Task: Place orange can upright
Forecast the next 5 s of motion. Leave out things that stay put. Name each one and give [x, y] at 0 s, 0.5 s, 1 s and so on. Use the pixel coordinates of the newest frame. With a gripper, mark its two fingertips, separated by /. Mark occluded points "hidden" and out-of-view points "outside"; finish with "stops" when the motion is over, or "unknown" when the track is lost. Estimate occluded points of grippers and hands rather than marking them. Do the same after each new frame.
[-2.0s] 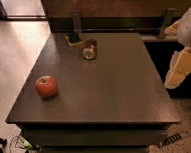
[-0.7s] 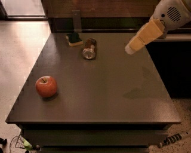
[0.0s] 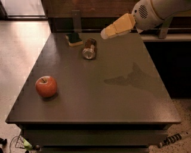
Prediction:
robot gripper: [102, 36]/[139, 33] [99, 32]/[137, 34] [93, 30]/[133, 33] [85, 31]/[126, 33] [79, 37]/[118, 36] [76, 41]/[113, 40] [74, 44]/[110, 43] [77, 47]/[104, 46] [82, 48]/[99, 48] [82, 49]/[97, 47] [83, 46]/[98, 45]

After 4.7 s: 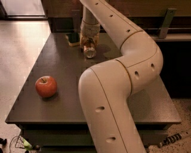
orange can: [90, 48] [92, 45] [98, 41] [105, 36] [109, 30] [109, 23] [107, 19] [103, 22] [100, 26] [98, 27] [96, 29]
robot gripper: [82, 48]/[97, 47] [84, 45]/[99, 44] [89, 40]/[104, 38] [96, 33]/[111, 32] [98, 26]/[113, 24] [98, 19]/[111, 16] [96, 17]/[105, 10] [93, 23]/[101, 13] [91, 27]/[99, 15] [89, 29]/[97, 17] [87, 31]/[95, 18]

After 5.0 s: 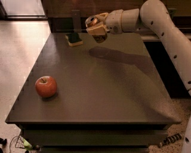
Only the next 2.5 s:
orange can: [96, 29] [96, 33] [95, 37] [97, 43] [99, 45] [98, 44]
robot gripper: [87, 31]/[95, 18] [87, 35]/[95, 23] [87, 38]/[95, 27] [90, 42]/[98, 32] [92, 45]/[102, 35] [92, 44]/[101, 35]

